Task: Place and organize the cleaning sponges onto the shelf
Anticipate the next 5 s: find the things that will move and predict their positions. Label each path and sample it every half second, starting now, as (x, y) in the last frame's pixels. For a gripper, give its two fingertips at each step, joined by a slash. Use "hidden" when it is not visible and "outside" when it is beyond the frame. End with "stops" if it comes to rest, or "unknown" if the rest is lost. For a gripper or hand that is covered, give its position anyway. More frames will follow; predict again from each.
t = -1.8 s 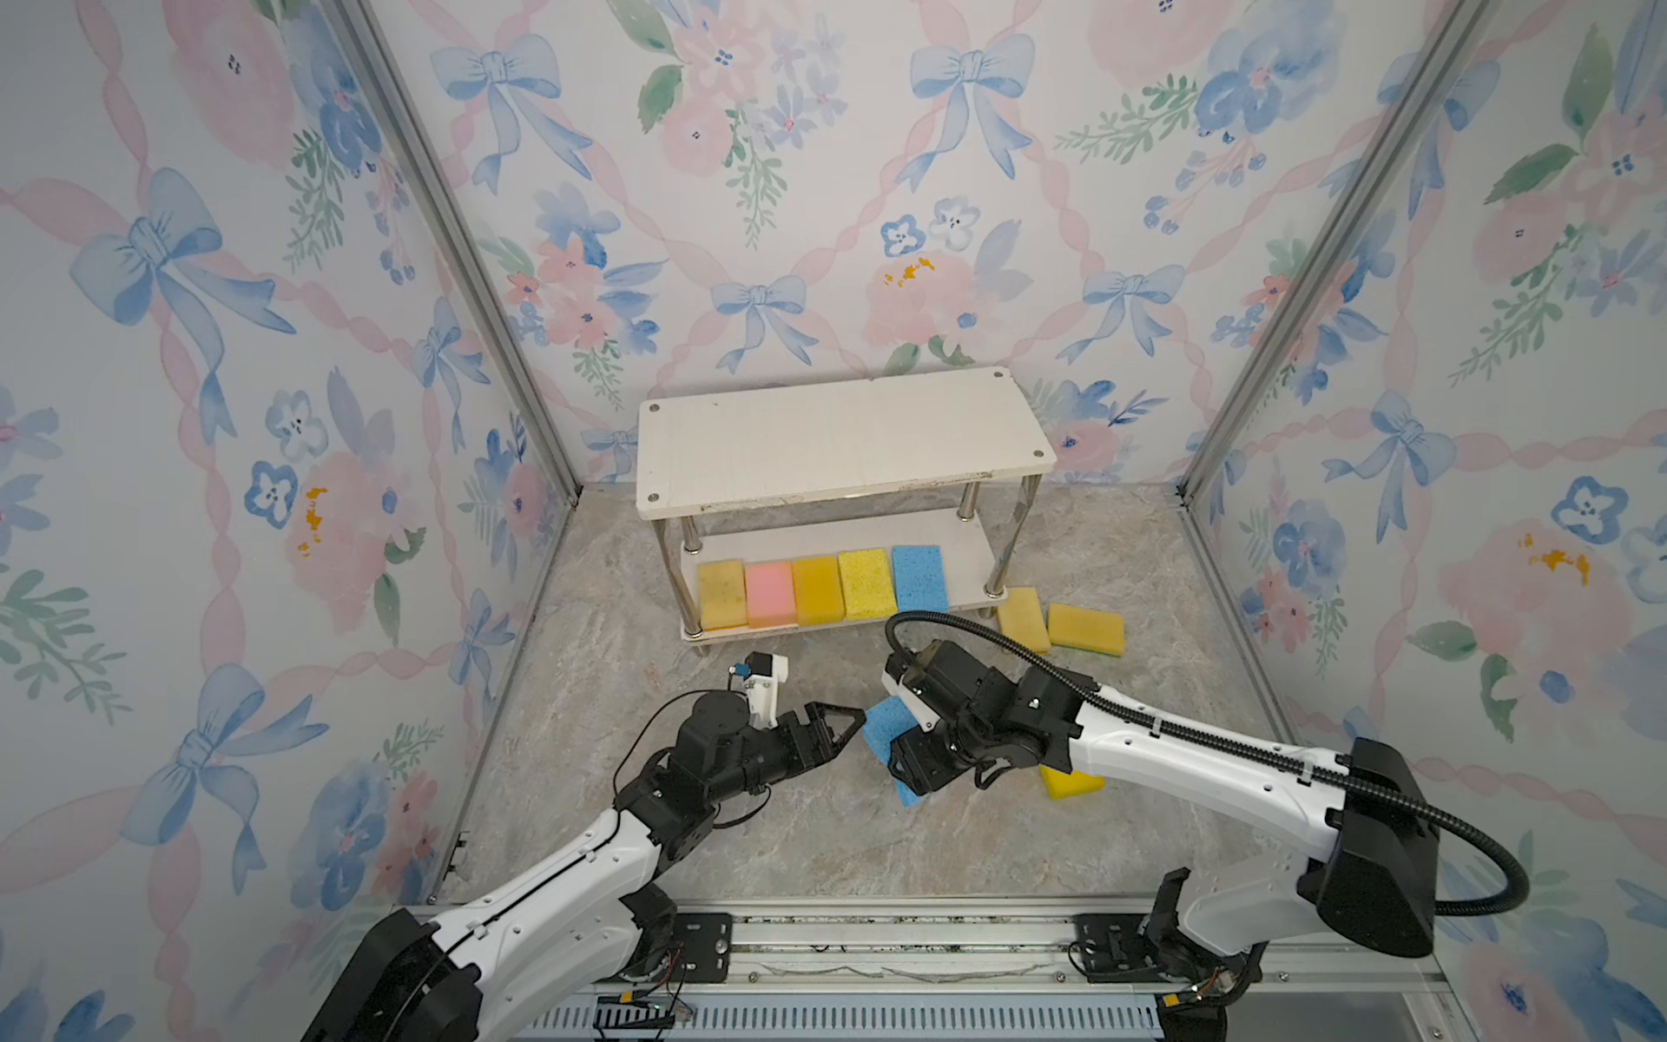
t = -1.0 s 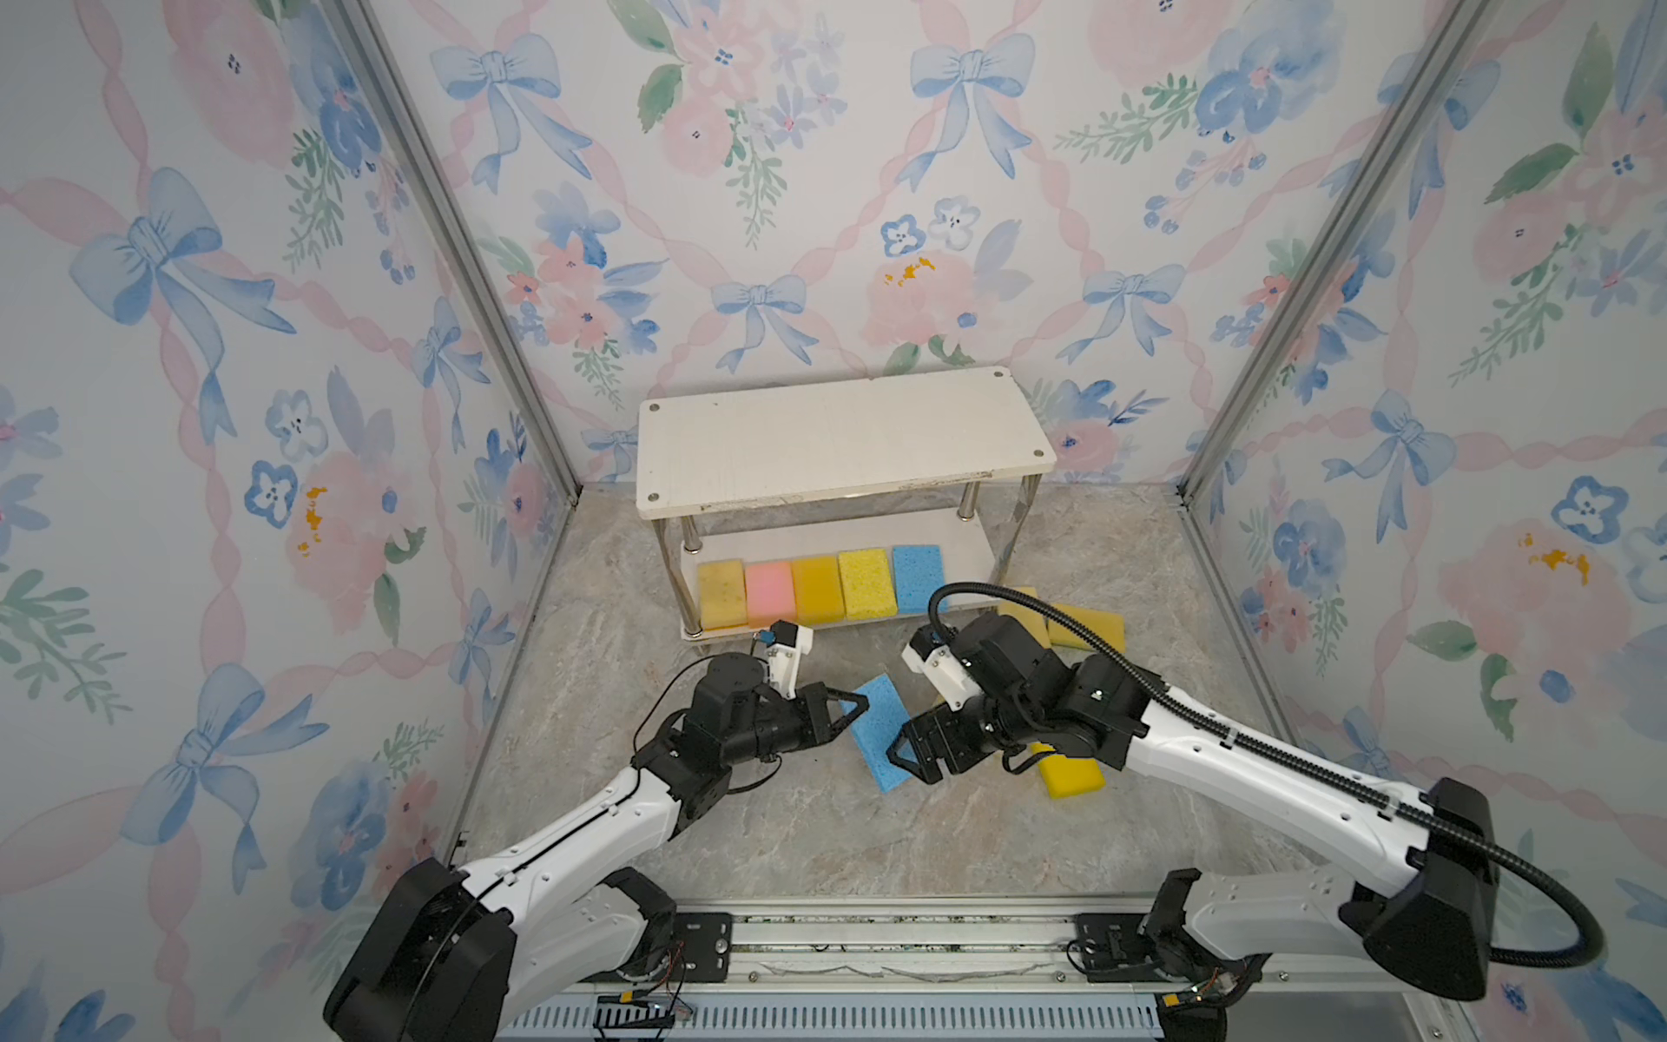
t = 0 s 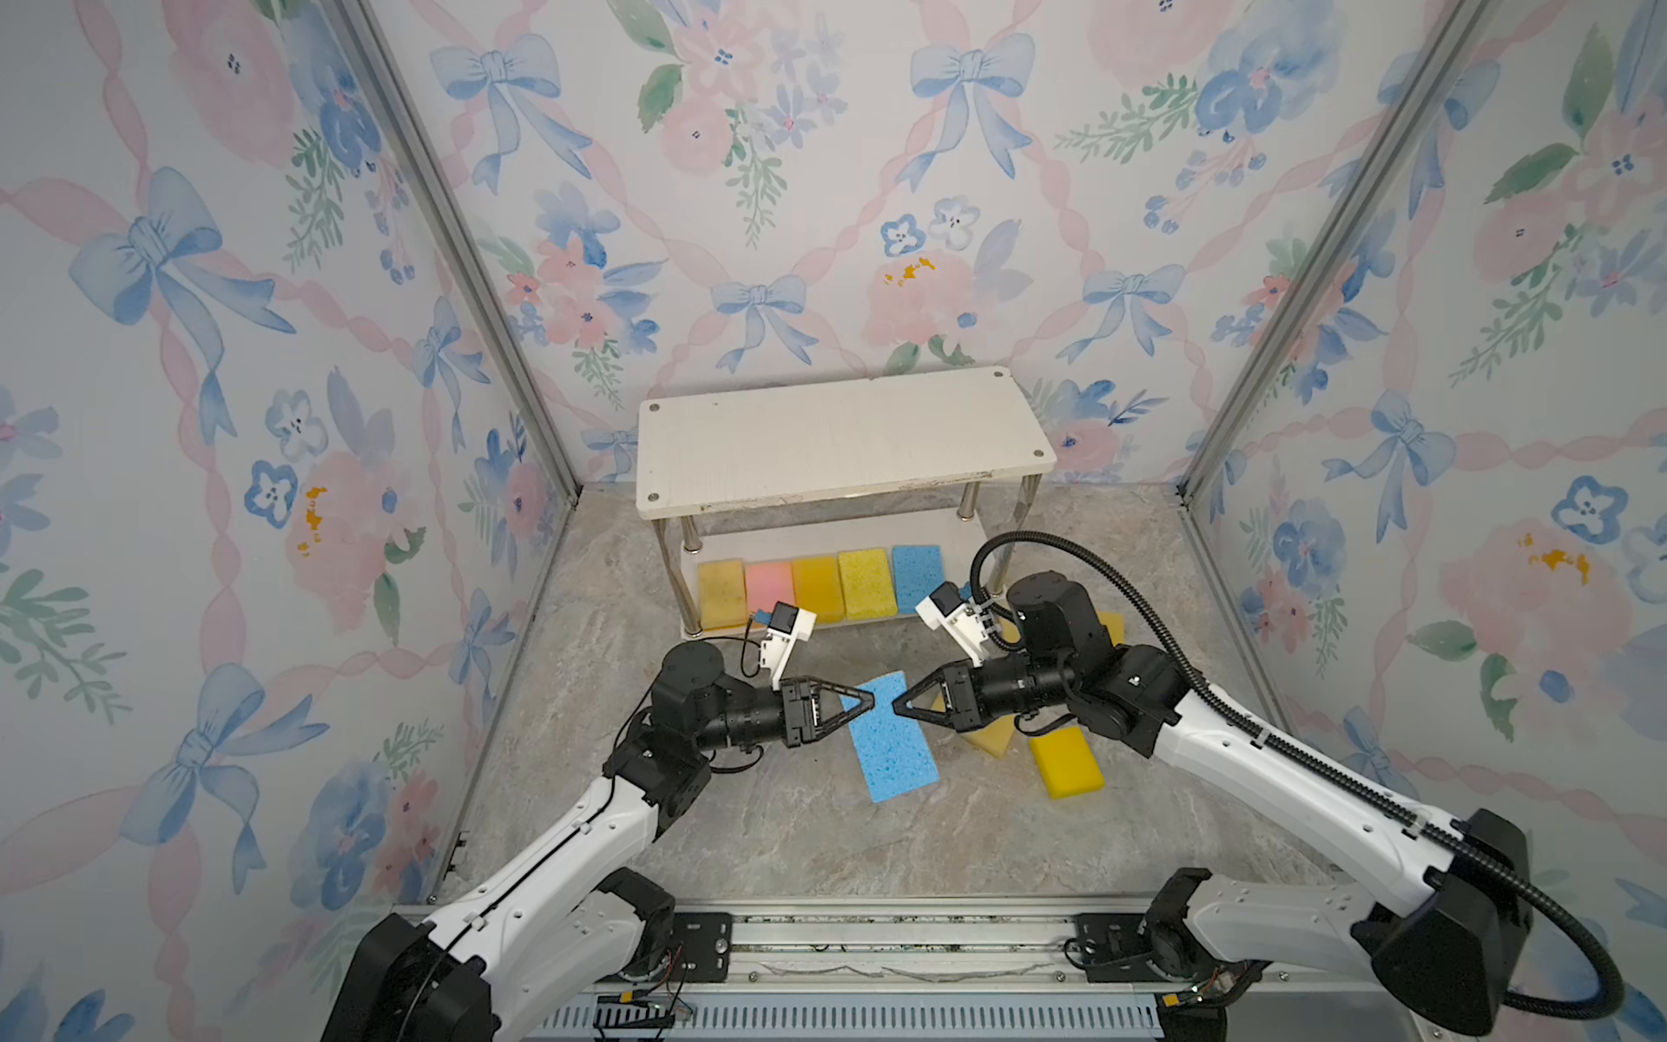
blue sponge: (891, 737) (910, 650) (904, 623) (895, 620) (855, 592) (793, 505) (731, 440) (698, 454) (687, 456) stops
robot's left gripper: (870, 701)/(873, 702) (847, 682)/(859, 678) (859, 681)/(863, 676) (867, 669)/(869, 667) (855, 659)/(855, 659) (760, 537)/(762, 537) (713, 478)/(715, 477) (690, 488)/(691, 486) (675, 488)/(677, 486) (663, 495)/(680, 477) (641, 494)/(683, 461)
robot's right gripper: (894, 709)/(895, 708) (932, 623)/(933, 623) (924, 602)/(925, 602) (915, 603)/(916, 603) (910, 599)/(931, 615) (951, 631)/(977, 646) stops

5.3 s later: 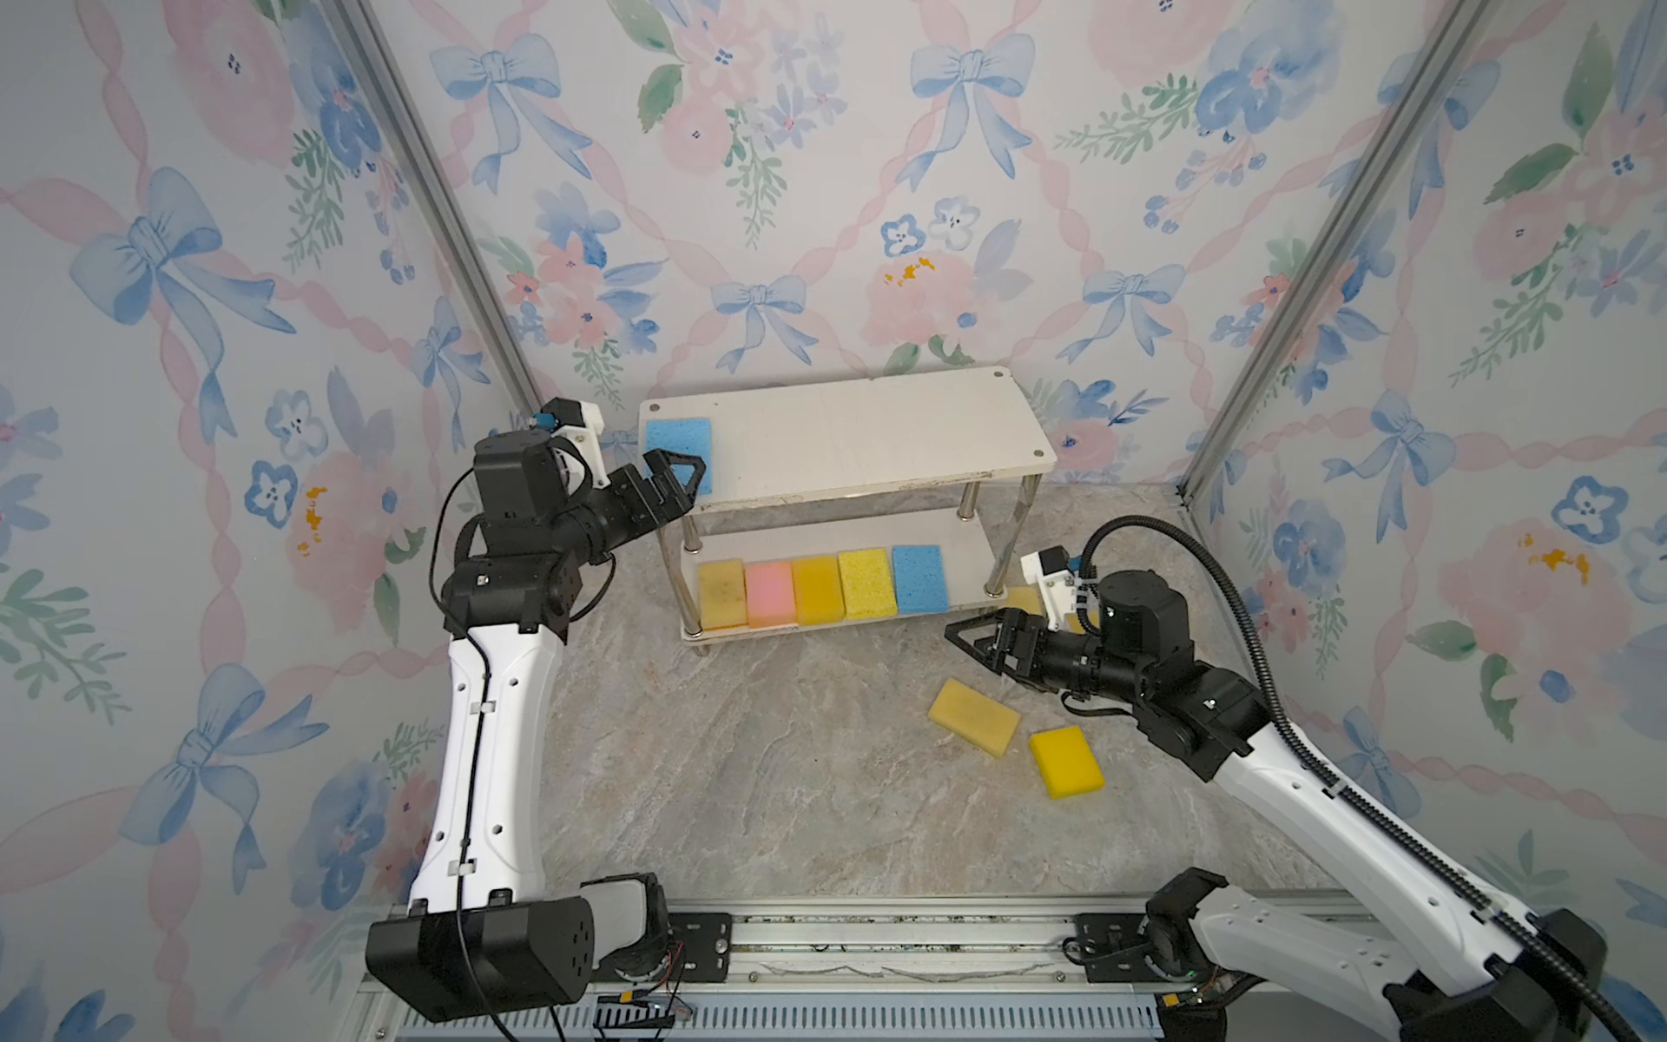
pale yellow sponge: (974, 716) (974, 716) (974, 716) (974, 716) (974, 718) (974, 721) (965, 728) (943, 734) (897, 721) (877, 708) (868, 698)
robot's left gripper: (647, 493)/(701, 464) (625, 513)/(696, 488) (628, 493)/(700, 476) (826, 725)/(875, 717) (872, 747)/(919, 738) (875, 743)/(921, 734) (875, 745)/(921, 736) (865, 735)/(907, 724) (873, 717)/(902, 711) (877, 700)/(879, 700) (864, 687)/(866, 687)
robot's right gripper: (948, 631)/(975, 645) (948, 628)/(974, 642) (968, 638)/(1009, 648) (974, 688)/(1023, 701) (955, 698)/(1003, 699) (952, 699)/(996, 699) (956, 727)/(981, 726) (962, 730)/(963, 730) (906, 713)/(906, 712) (891, 722)/(914, 714) (907, 727)/(929, 724)

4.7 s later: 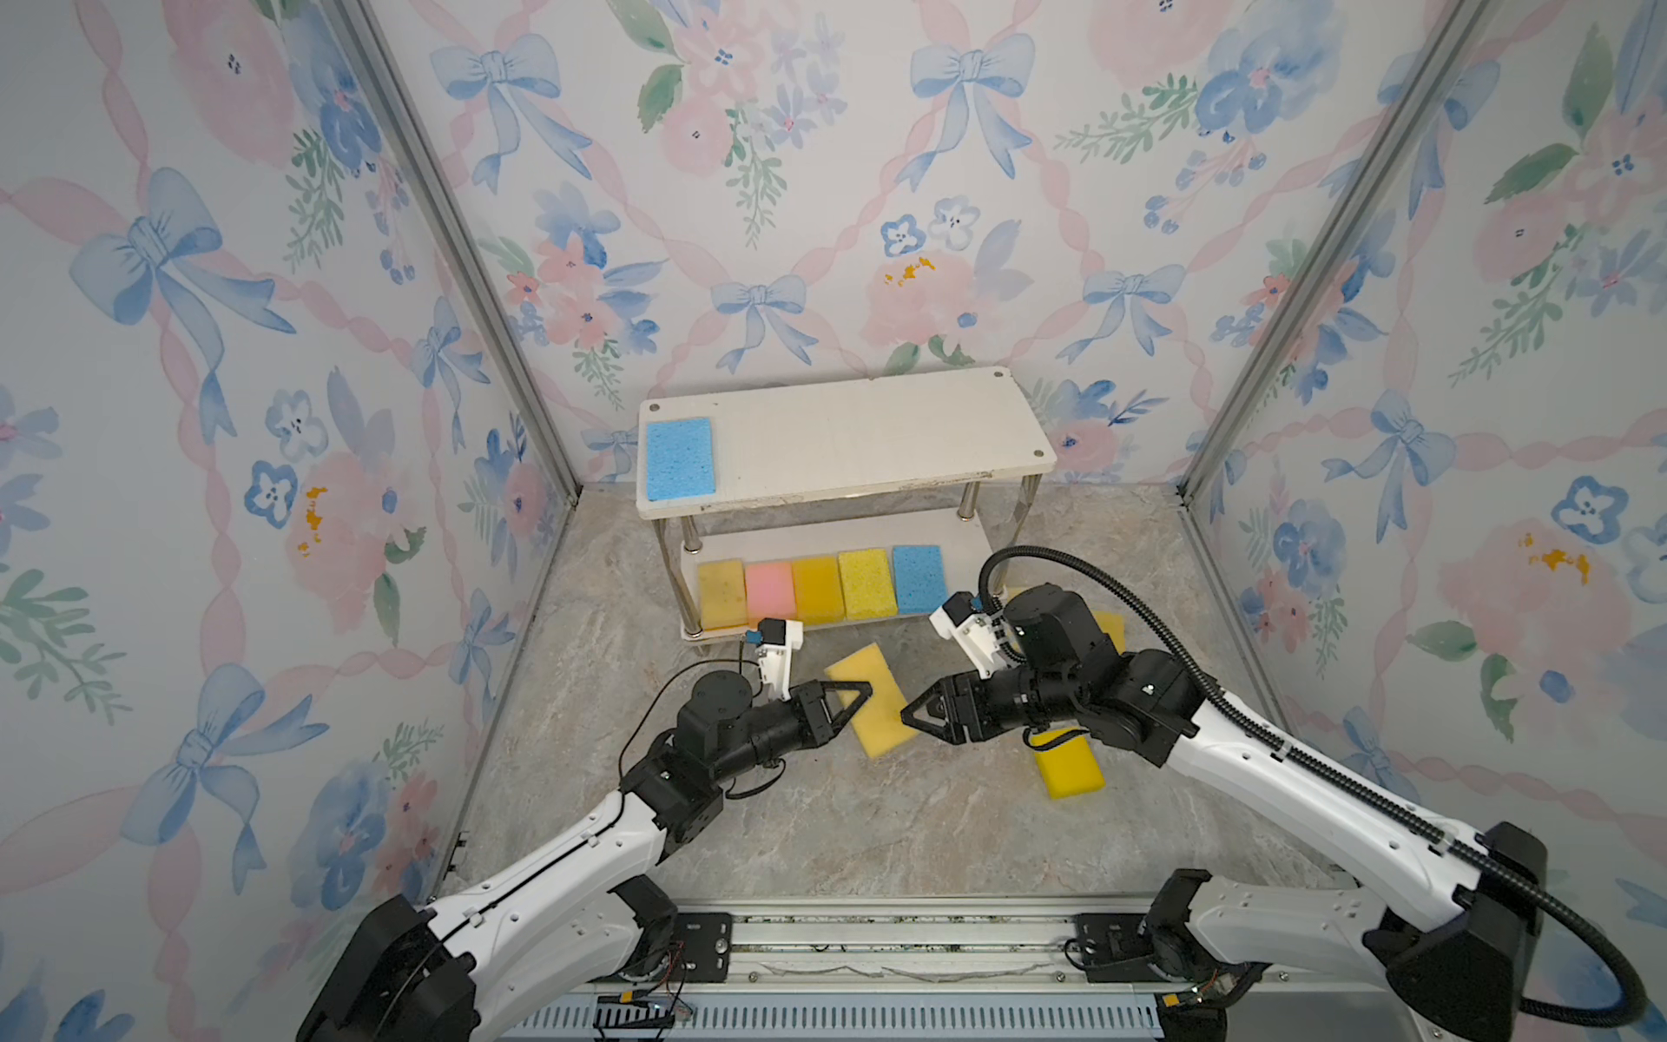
pale yellow sponge: (870, 701) (867, 696) (867, 693) (867, 690) (901, 560) (789, 480) (737, 458) stops
robot's left gripper: (866, 689)/(868, 689) (863, 687)/(865, 686) (860, 684)/(862, 683) (849, 686)/(868, 680) (792, 693)/(825, 681) (792, 714)/(831, 702) (792, 725)/(832, 715) (788, 728)/(827, 717) stops
robot's right gripper: (904, 717)/(928, 710) (903, 723)/(920, 722) (898, 723)/(911, 721) (906, 718)/(908, 718) (936, 599)/(936, 599) (824, 513)/(825, 514) (769, 494)/(770, 494) (773, 477)/(775, 478) (774, 476)/(776, 477) (760, 462)/(785, 471) (757, 445)/(785, 455)

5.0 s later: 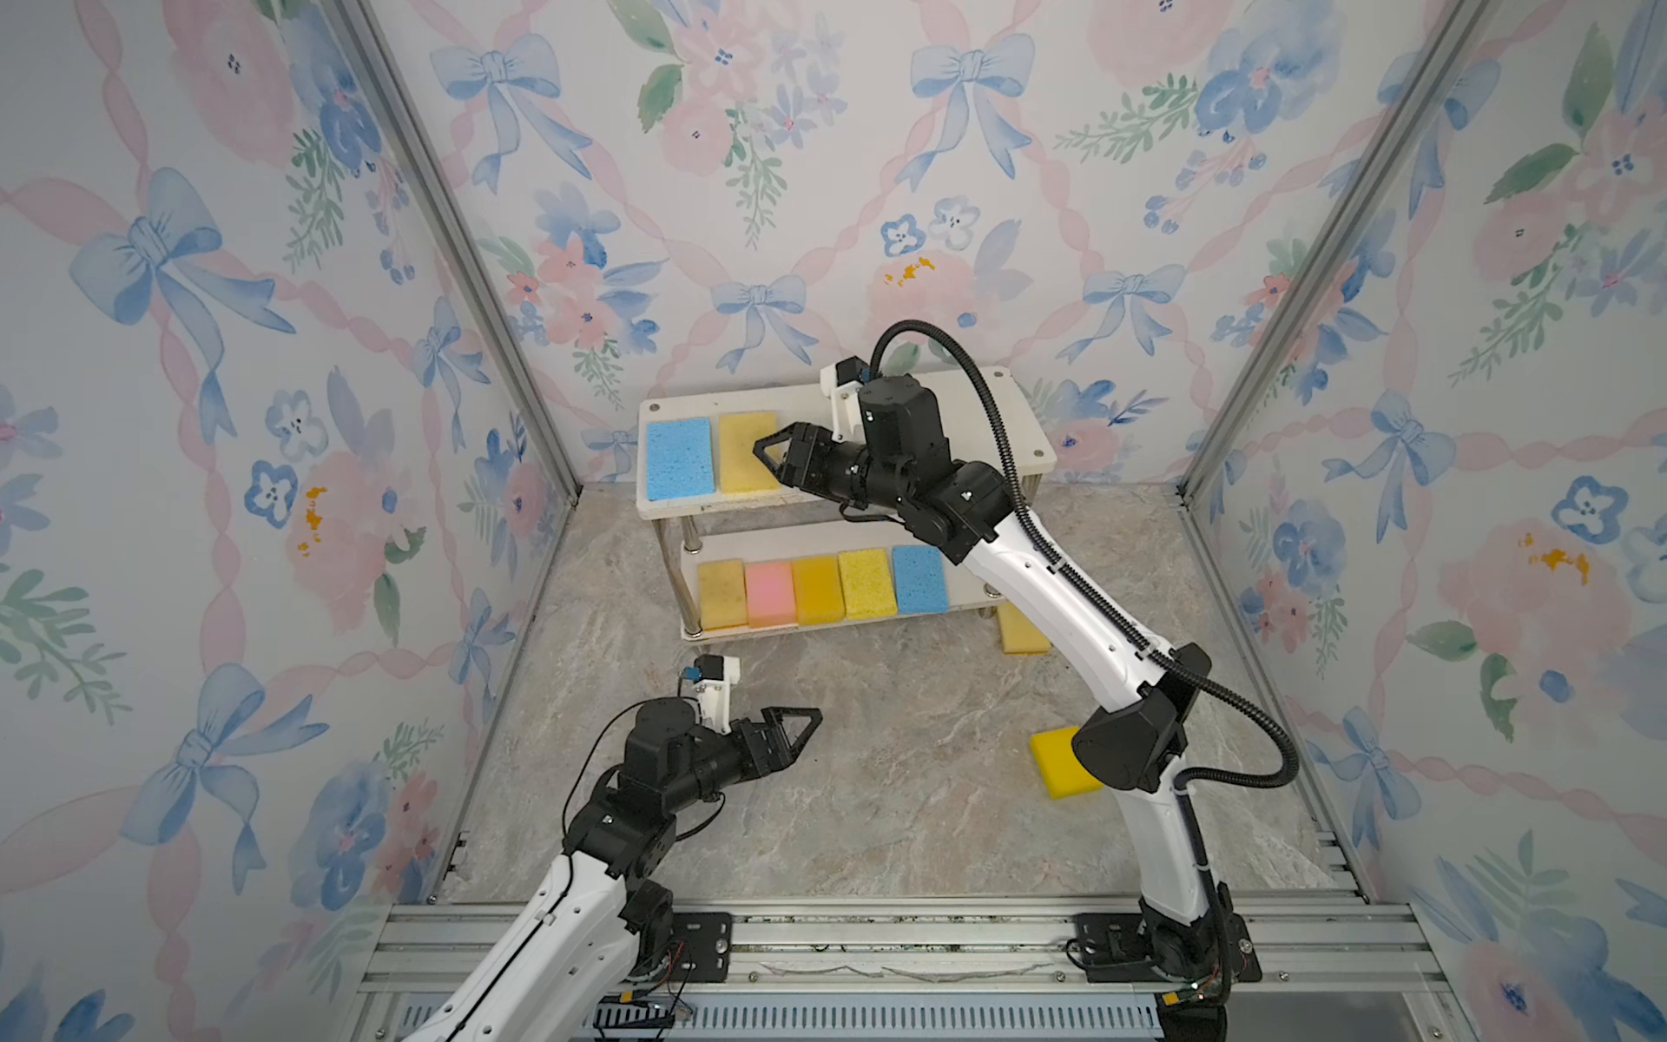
bright yellow sponge: (1065, 761) (1065, 761) (1065, 761) (1065, 761) (1065, 761) (1065, 761) (1065, 761) (1061, 763) (1040, 765) (989, 763) (986, 759)
robot's left gripper: (780, 728)/(818, 715) (777, 731)/(816, 718) (777, 730)/(815, 717) (777, 725)/(814, 714) (830, 733)/(872, 728) (855, 730)/(897, 725) (847, 726)/(888, 721) (838, 726)/(878, 719) stops
robot's right gripper: (757, 445)/(785, 455) (750, 435)/(776, 447) (747, 433)/(773, 446) (791, 434)/(833, 443) (1054, 577)/(1110, 594) (1056, 751)/(1123, 775) (1046, 758)/(1114, 772) (1022, 752)/(1088, 759) (1016, 758)/(1062, 761) (966, 772)/(1026, 756) (968, 779)/(1017, 762)

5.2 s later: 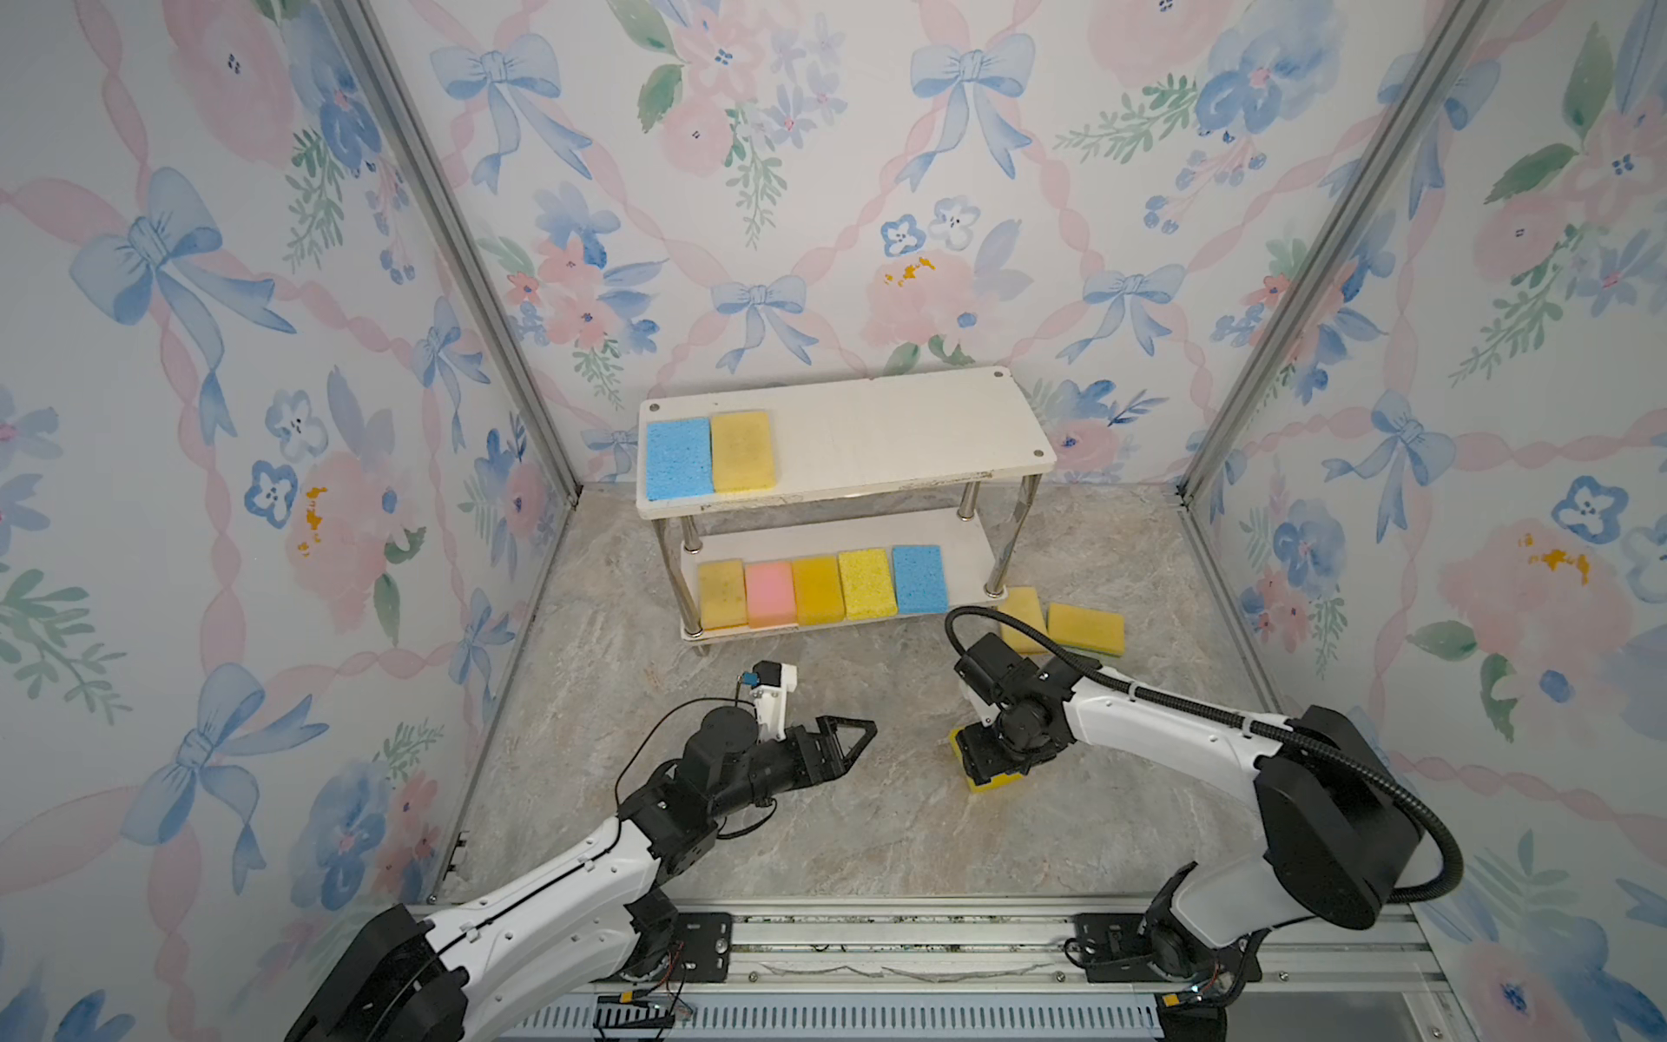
bright yellow sponge: (985, 758) (951, 757) (917, 756) (899, 748) (894, 735) (889, 726) (884, 723) (883, 722) (885, 640) (888, 538) (865, 494)
robot's left gripper: (835, 739)/(874, 728) (857, 742)/(895, 731) (875, 733)/(905, 724) (886, 720)/(890, 719) (872, 706)/(875, 705) (869, 698)/(872, 698) (867, 696)/(870, 696) (866, 694)/(869, 694) (855, 689)/(871, 685) (785, 688)/(828, 678) (779, 730)/(823, 720)
robot's right gripper: (967, 771)/(1008, 757) (929, 758)/(963, 740) (898, 771)/(930, 749) (888, 769)/(932, 741) (932, 733)/(958, 730) (919, 738)/(934, 737) (914, 740)/(931, 741) (912, 736)/(921, 737) (918, 732)/(918, 732) (936, 580)/(937, 580) (860, 479)/(860, 480)

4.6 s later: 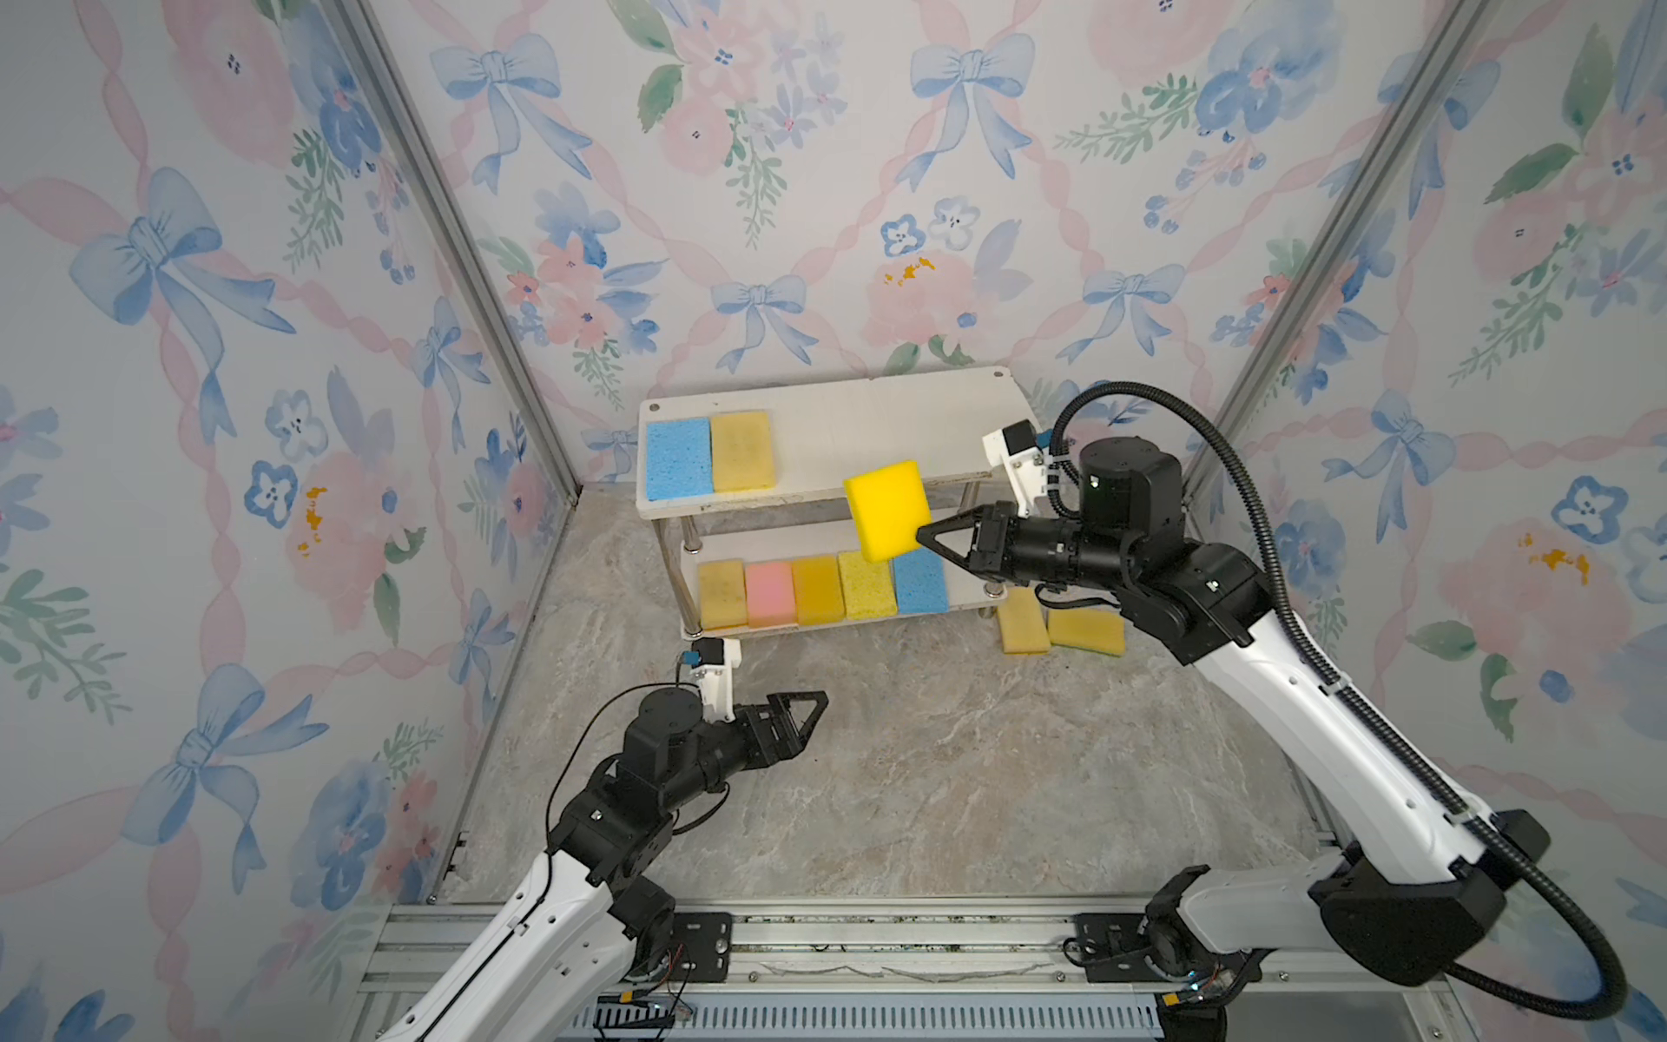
bright yellow sponge: (888, 511) (856, 488) (824, 465) (792, 443) (793, 443) (795, 442) (800, 439) (804, 443) stops
robot's right gripper: (921, 535)/(921, 535) (846, 479)/(847, 480) (822, 463)/(823, 463) (810, 450)/(836, 471) (819, 449)/(839, 465) (826, 442)/(847, 456) (827, 453)/(830, 455) (844, 453)/(845, 453) (826, 443)/(852, 458) (815, 433)/(839, 448) (813, 438)/(837, 451)

